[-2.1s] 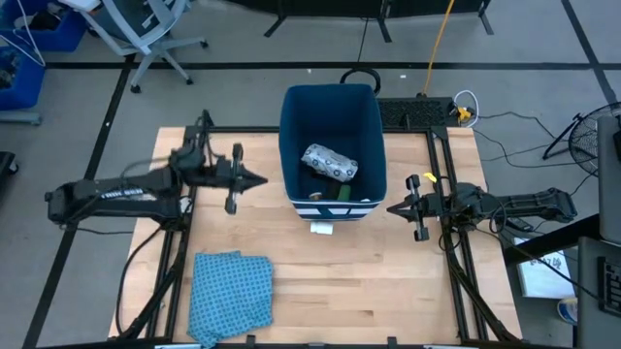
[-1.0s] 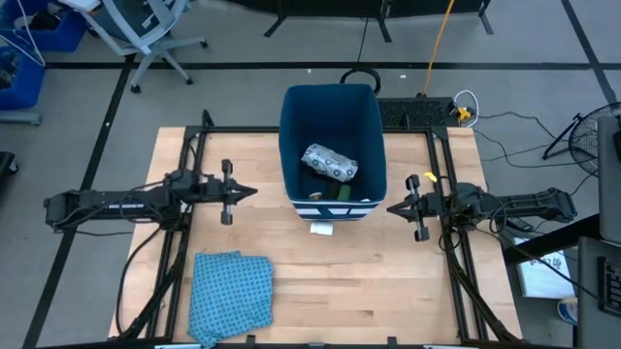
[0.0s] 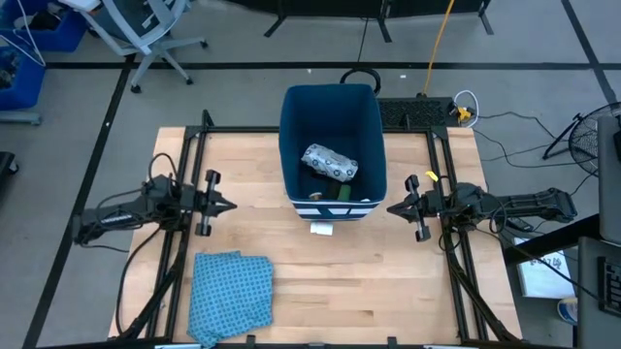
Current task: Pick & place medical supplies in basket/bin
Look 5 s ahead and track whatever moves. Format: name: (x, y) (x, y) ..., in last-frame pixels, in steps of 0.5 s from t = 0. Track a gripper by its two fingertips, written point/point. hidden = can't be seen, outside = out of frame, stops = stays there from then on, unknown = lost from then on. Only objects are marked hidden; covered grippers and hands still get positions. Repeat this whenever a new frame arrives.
robot's right gripper: (388, 209)/(388, 208) (391, 206)/(391, 206) (382, 226)/(382, 226) (332, 246)/(332, 246) (324, 260)/(325, 245) (318, 246)/(322, 228) (320, 241)/(324, 224) (317, 248)/(322, 231) (322, 264)/(322, 246) (330, 254)/(322, 239) (329, 246)/(317, 238)

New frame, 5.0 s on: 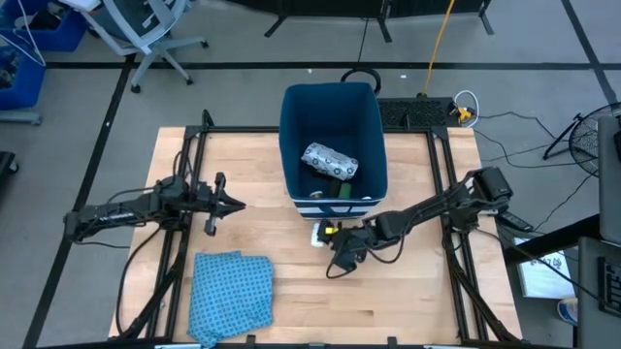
small white bottle: (318, 235) (315, 235) hidden hidden hidden hidden hidden hidden hidden (336, 230) (372, 214)
robot's right gripper: (329, 246)/(317, 238) (320, 238)/(311, 231) (314, 241)/(303, 235) (310, 243)/(300, 235) (312, 240)/(304, 229) (314, 238)/(306, 228) (320, 239)/(312, 225) (325, 240)/(319, 229) (324, 238)/(319, 230) (328, 250)/(324, 239) (375, 214)/(373, 200)

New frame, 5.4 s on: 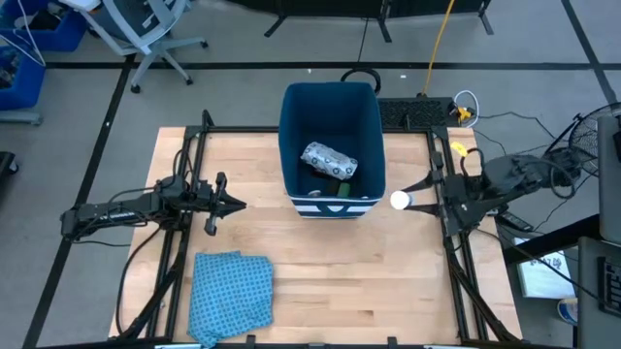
small white bottle: (400, 201) (406, 206) (409, 207) (392, 187) (355, 141) (324, 120) (314, 139) hidden hidden hidden hidden
white patterned packet: (329, 160) (329, 160) (329, 160) (329, 160) (329, 160) (329, 160) (329, 161) (328, 162) (335, 168) (340, 171) (340, 171)
robot's right gripper: (408, 204)/(405, 192) (418, 209)/(415, 197) (415, 213)/(411, 202) (409, 197)/(408, 185) (356, 138)/(358, 127) (320, 119)/(321, 109) (317, 152)/(317, 144) (323, 170)/(323, 164) (329, 164)/(328, 157) (346, 171)/(346, 164) (349, 170)/(349, 164)

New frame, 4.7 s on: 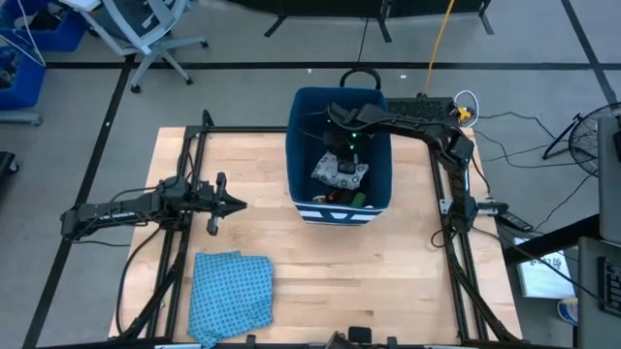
robot's right gripper: (350, 172)/(350, 166) (347, 170)/(348, 161) (346, 160)/(348, 146) (340, 139)/(342, 124) (350, 134)/(351, 128) (374, 199)/(374, 199) (399, 206)/(399, 206) (396, 210)/(396, 210) (395, 219)/(395, 219) (392, 217)/(392, 217) (394, 214)/(394, 214)

